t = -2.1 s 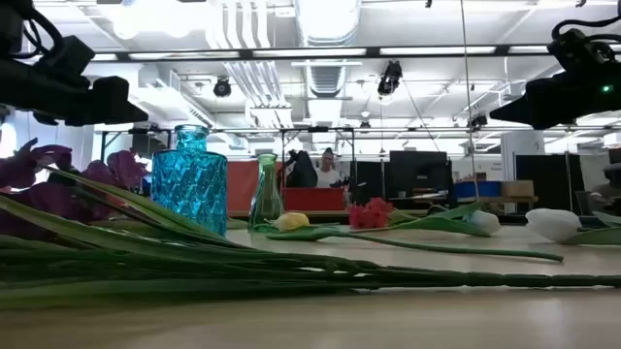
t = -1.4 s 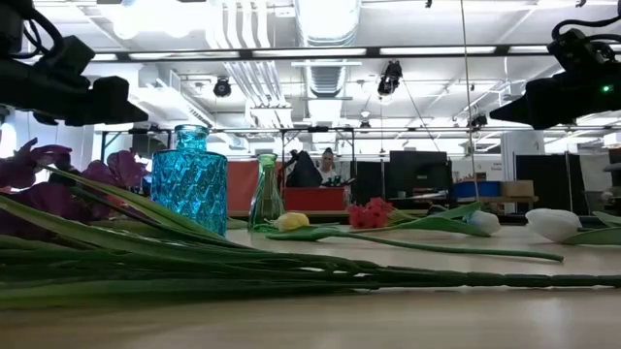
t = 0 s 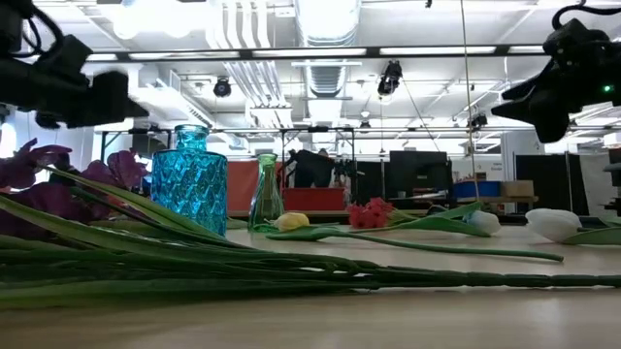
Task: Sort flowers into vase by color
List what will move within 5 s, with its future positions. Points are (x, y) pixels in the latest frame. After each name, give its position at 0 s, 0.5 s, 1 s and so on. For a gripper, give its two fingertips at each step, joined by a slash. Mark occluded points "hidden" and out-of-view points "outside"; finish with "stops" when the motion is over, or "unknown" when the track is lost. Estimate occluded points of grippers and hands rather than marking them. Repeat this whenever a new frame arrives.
robot's left gripper: (127, 117)/(149, 111) (139, 116)/(152, 84) (165, 121)/(178, 91) (151, 147)/(171, 131) (167, 121)/(186, 101) (185, 135)/(201, 120) (144, 156)/(165, 140) (204, 37)/(196, 5) (184, 9)/outside outside (193, 5)/outside
robot's right gripper: (493, 113)/(500, 97) (492, 58)/(483, 75) (469, 72)/(474, 90) (470, 96)/(476, 111) (467, 35)/(467, 64) (462, 15)/(462, 44) (457, 65)/(461, 89) (450, 126)/(457, 141) (365, 165)/(375, 174) (350, 206)/(369, 205) (329, 228)/(349, 226)

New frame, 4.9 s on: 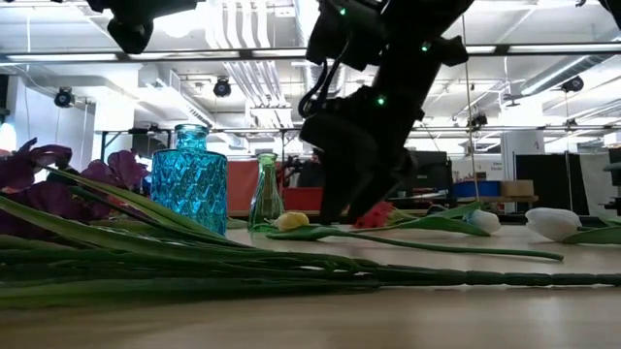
yellow tulip: (388, 238) (388, 238) (353, 132) (316, 41) (298, 49) (282, 61) (271, 84) (269, 90) (268, 100) (268, 124) (268, 147)
robot's right gripper: (326, 221)/(349, 219) (333, 241)/(340, 240) (312, 96)/(313, 96) (310, 28)/(310, 29) (299, 40)/(299, 40) (285, 27)/(286, 27) (273, 52)/(274, 52) (269, 62)/(270, 62) (267, 66)/(269, 67) (251, 83)/(264, 89) (253, 100)/(274, 105)

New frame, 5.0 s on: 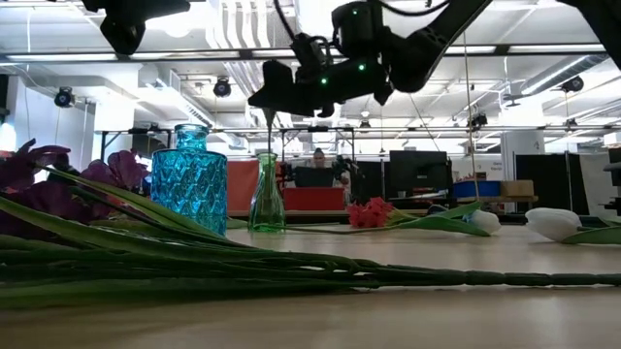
robot's left gripper: (187, 6)/outside (187, 6)/outside (186, 7)/outside outside (103, 33)/(103, 26) outside outside outside outside (1, 110)/(1, 110) outside
robot's right gripper: (253, 100)/(274, 105) (261, 94)/(282, 100) (327, 93)/(341, 105) (424, 73)/(427, 100) (579, 70)/(556, 112) outside/(601, 127) outside/(596, 122) outside/(588, 122) outside/(586, 122) outside/(575, 120) (597, 67)/(551, 112)

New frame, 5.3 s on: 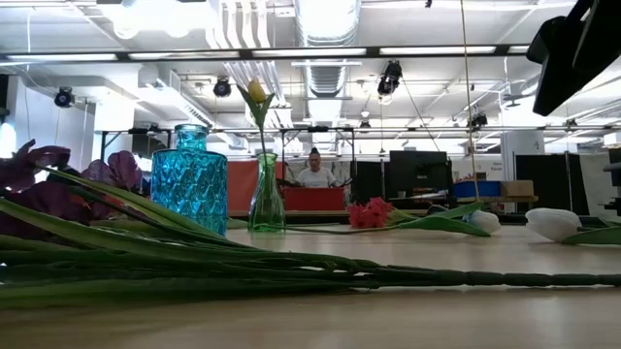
purple flower bunch: hidden (181, 11) (201, 27) (210, 46) (218, 65) (222, 74) stops
white tulip: (590, 229) (590, 229) (590, 229) (590, 229) (590, 229) (590, 229) (590, 229) (590, 229) (590, 229) (590, 229) (563, 145)
robot's left gripper: outside outside (207, 17)/(207, 17) (210, 56)/(210, 50) (185, 57)/(181, 37) (109, 40)/outside (84, 48)/(74, 18) (26, 187)/(12, 166) outside (17, 159)/(17, 155) (71, 100)/(71, 94)
robot's right gripper: (582, 68)/(542, 110) (576, 62)/(538, 107) (573, 56)/(535, 104) (572, 55)/(535, 103) (574, 53)/(538, 104) (592, 55)/(556, 110) outside outside outside outside (567, 154)/(568, 154)

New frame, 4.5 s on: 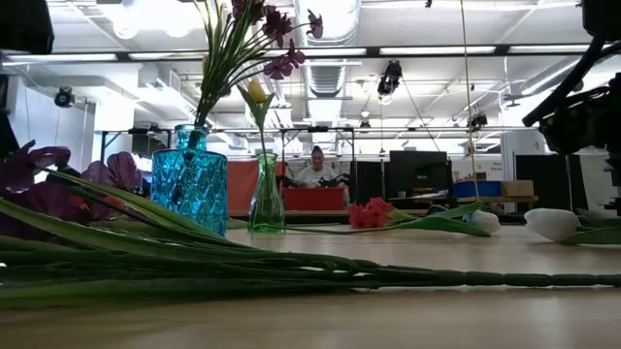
white tulip: (590, 229) (563, 145) (468, 108) (374, 71) (308, 55) (291, 70) (288, 76) (288, 81) (286, 91) (285, 120) (287, 127)
robot's left gripper: (17, 159)/(17, 155) (71, 100)/(71, 94) (82, 92)/(82, 86) stops
robot's right gripper: outside (567, 154)/(568, 154) (392, 43)/(392, 43) (338, 26)/(338, 26) (309, 21)/(309, 21) (296, 25)/(296, 25) (296, 27)/(296, 27) (296, 36)/(296, 36) (295, 45)/(296, 48) (293, 62)/(300, 76) (320, 53)/(331, 75)

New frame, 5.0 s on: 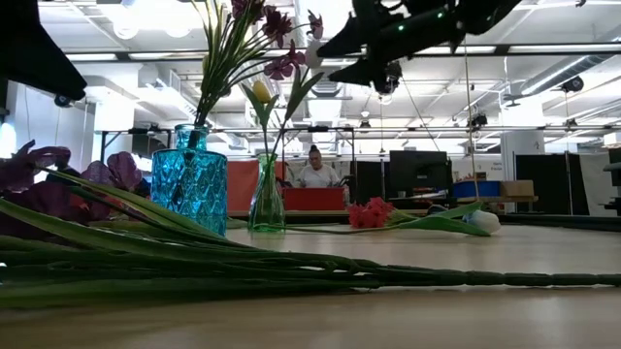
red flower stem: hidden hidden hidden hidden hidden hidden hidden hidden (146, 85) (149, 40) (148, 5)
robot's left gripper: (85, 94)/(86, 88) (116, 91)/(122, 86) (119, 137)/(128, 138) (113, 166)/(121, 168) (70, 204)/(84, 209) (72, 218)/(98, 225) (77, 225)/(89, 228) (85, 225)/(85, 225) (126, 146)/(126, 146) outside outside
robot's right gripper: (320, 53)/(331, 75) (358, 68)/(371, 90) (362, 61)/(373, 87) (369, 35)/(374, 67) (369, 31)/(374, 65) (369, 31)/(374, 65) (369, 31)/(374, 65) (370, 26)/(374, 61) (369, 26)/(374, 62) (370, 24)/(374, 60) (375, 5)/(374, 49)

